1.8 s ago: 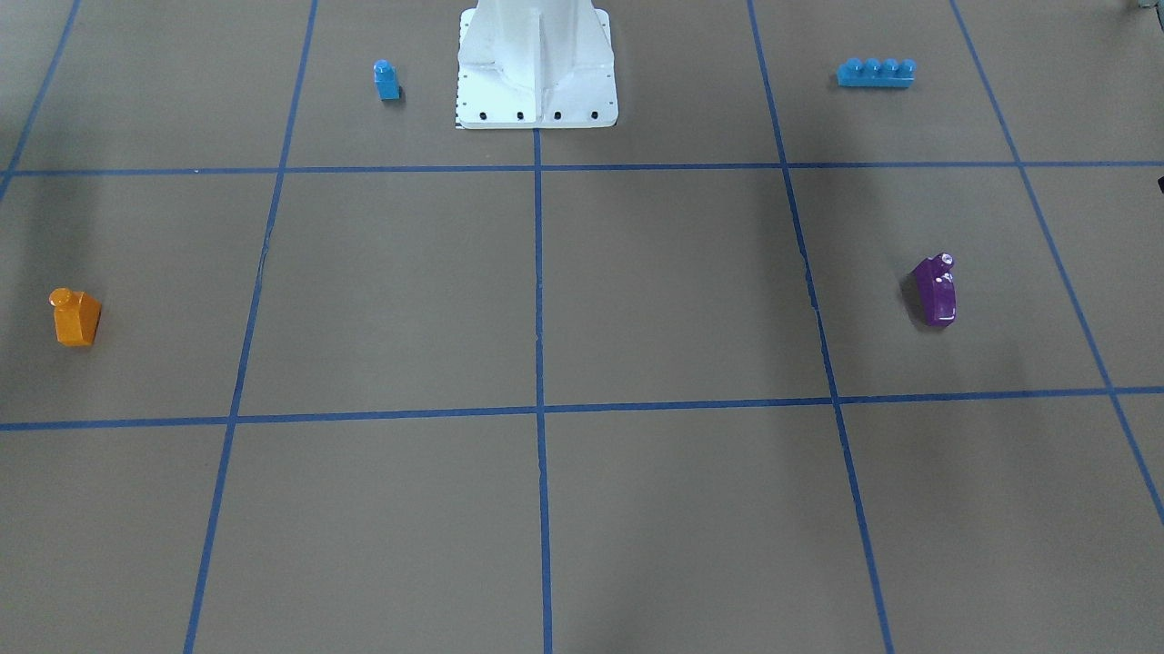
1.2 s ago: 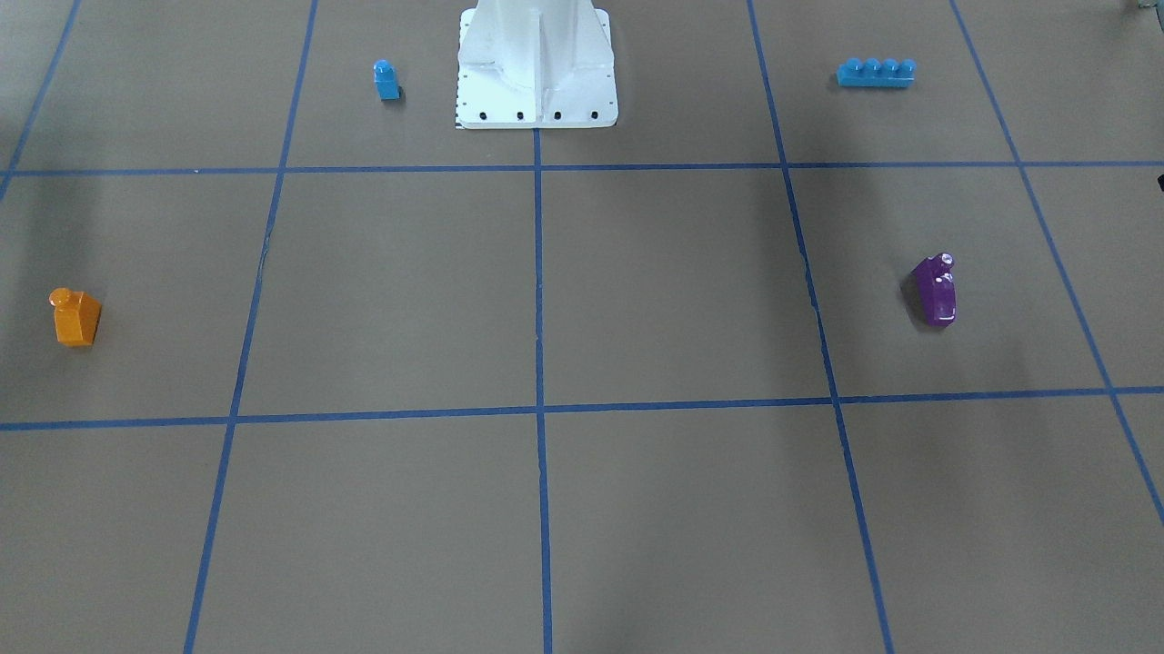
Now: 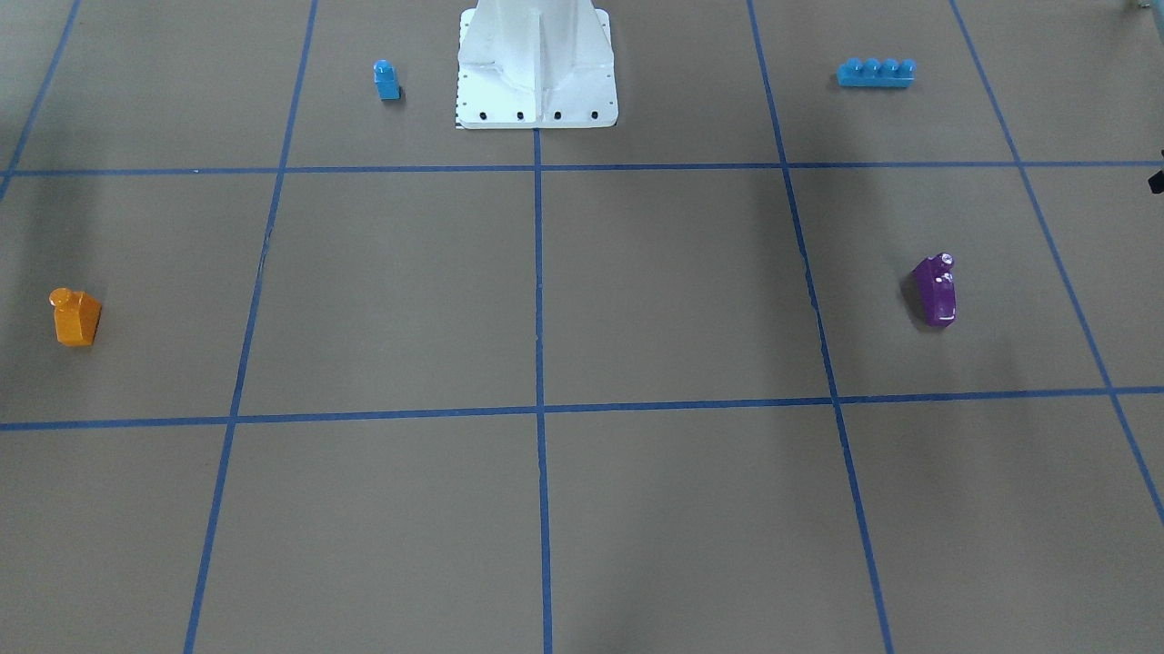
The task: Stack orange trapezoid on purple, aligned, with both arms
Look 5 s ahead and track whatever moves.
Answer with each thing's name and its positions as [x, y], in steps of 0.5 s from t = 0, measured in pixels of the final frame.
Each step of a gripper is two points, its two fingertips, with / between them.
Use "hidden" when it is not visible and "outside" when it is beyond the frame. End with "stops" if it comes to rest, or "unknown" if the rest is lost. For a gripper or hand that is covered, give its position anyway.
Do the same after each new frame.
purple trapezoid block: [935, 291] [935, 291] [935, 291] [934, 291] [908, 294] [867, 295] [738, 288] [608, 282] [534, 281] [533, 288] [533, 293]
robot's left gripper: outside/[1145, 191] [1096, 225]/[1036, 219] [986, 246]/[928, 243] [955, 269]/[901, 265] [933, 275]/[911, 274] [871, 275]/[849, 274] [681, 240]/[659, 238] [556, 248]/[533, 248] [546, 262]/[523, 262] stops

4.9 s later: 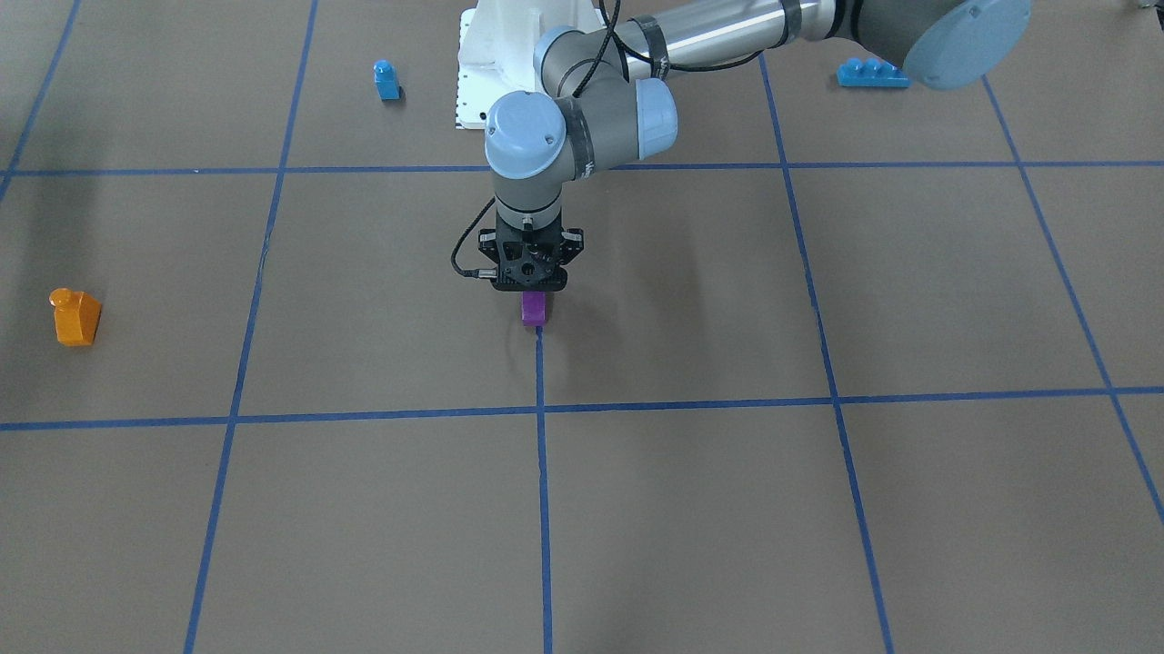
orange trapezoid block: [75, 318] [75, 318] [75, 318] [75, 318] [75, 318] [75, 318] [85, 318] [99, 316] [111, 313] [178, 306] [342, 295]
robot's left gripper: [544, 270]/[522, 269] [547, 272]/[523, 272] [565, 267]/[502, 266] [567, 262]/[503, 262] [566, 261]/[503, 261] [566, 260]/[503, 262] [567, 259]/[502, 261] [572, 259]/[509, 261] [573, 259]/[510, 261] [613, 250]/[550, 250] [691, 242]/[629, 239]
robot's right gripper: outside outside outside [63, 269]/outside [92, 298]/[26, 307] [108, 303]/[43, 312] [116, 323]/[73, 330] [124, 317]/[99, 320] [121, 311]/[96, 315] [176, 323]/[150, 327] [369, 302]/[343, 306]

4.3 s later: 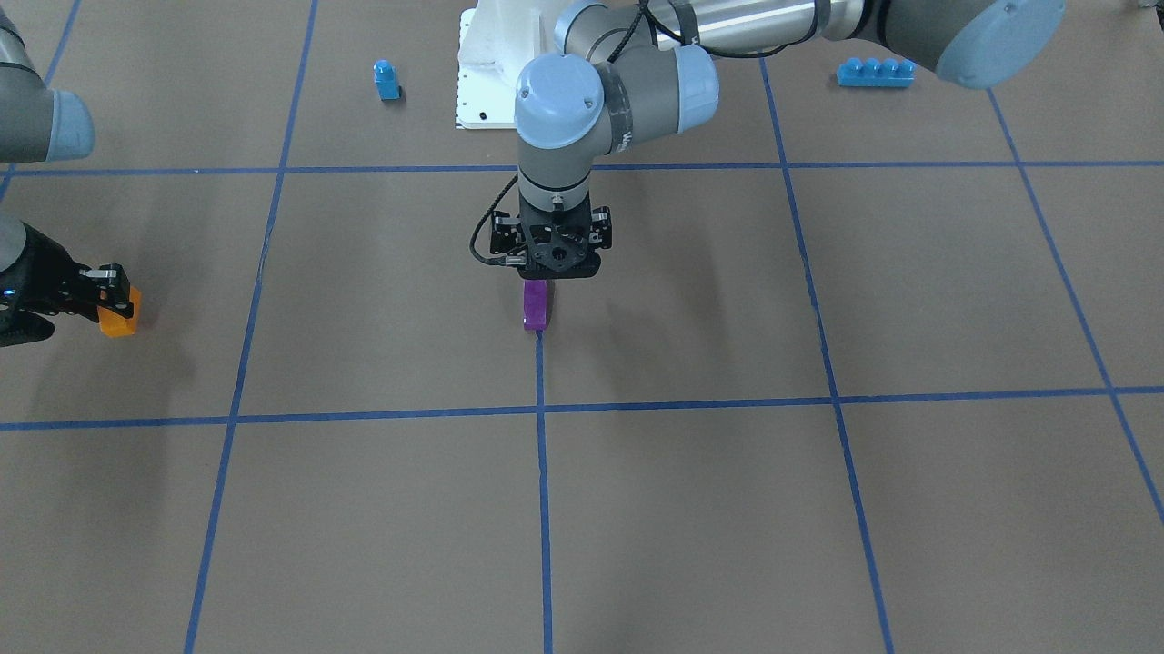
orange trapezoid block: [118, 311] [282, 299] [447, 287] [506, 273] [527, 264] stops
robot's left gripper: [588, 256]/[525, 258] [659, 244]/[597, 241] [745, 237]/[683, 231] [766, 233]/[704, 228] stops
robot's right gripper: [143, 318]/[118, 322] [296, 314]/[270, 318] [477, 292]/[450, 295] [542, 280]/[516, 282] [550, 271]/[524, 273] [551, 270]/[525, 272] [552, 271]/[527, 273] stops

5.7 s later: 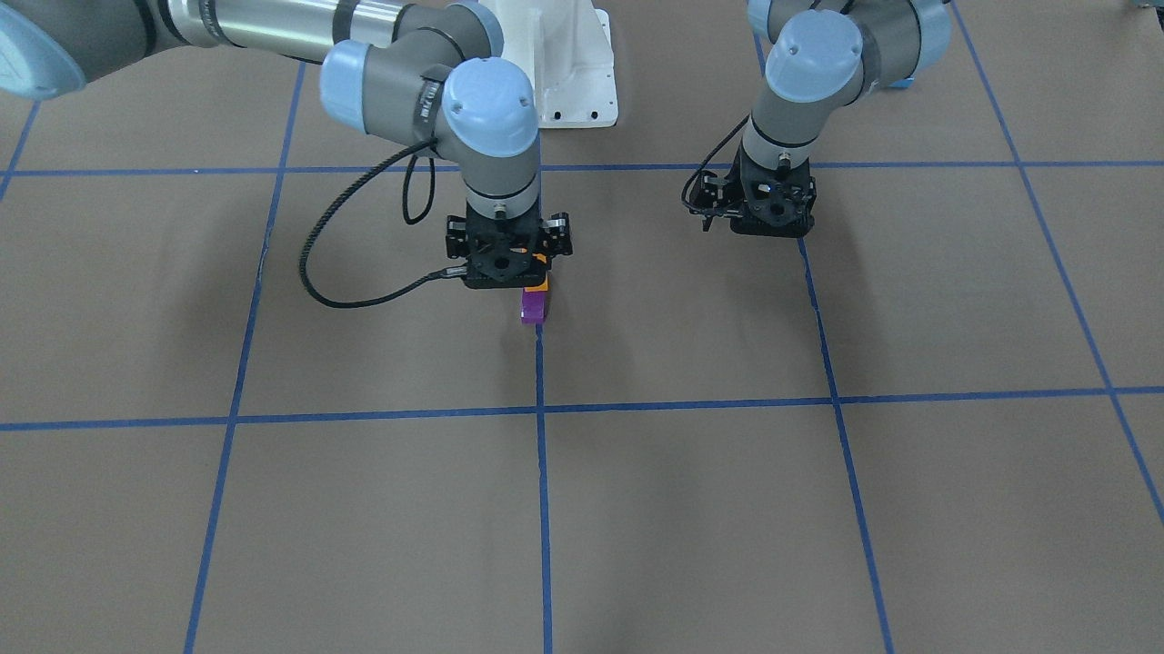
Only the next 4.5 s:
robot's left gripper: [770, 231]/[709, 226] [830, 236]/[767, 229] [972, 242]/[903, 229] [1155, 247]/[1084, 229] outside/[1150, 228] outside/[1153, 226] outside/[1153, 226] outside/[1152, 217] stops
robot's right gripper: [541, 270]/[473, 272] [355, 282]/[283, 284] [148, 298]/[67, 306] outside outside outside stops

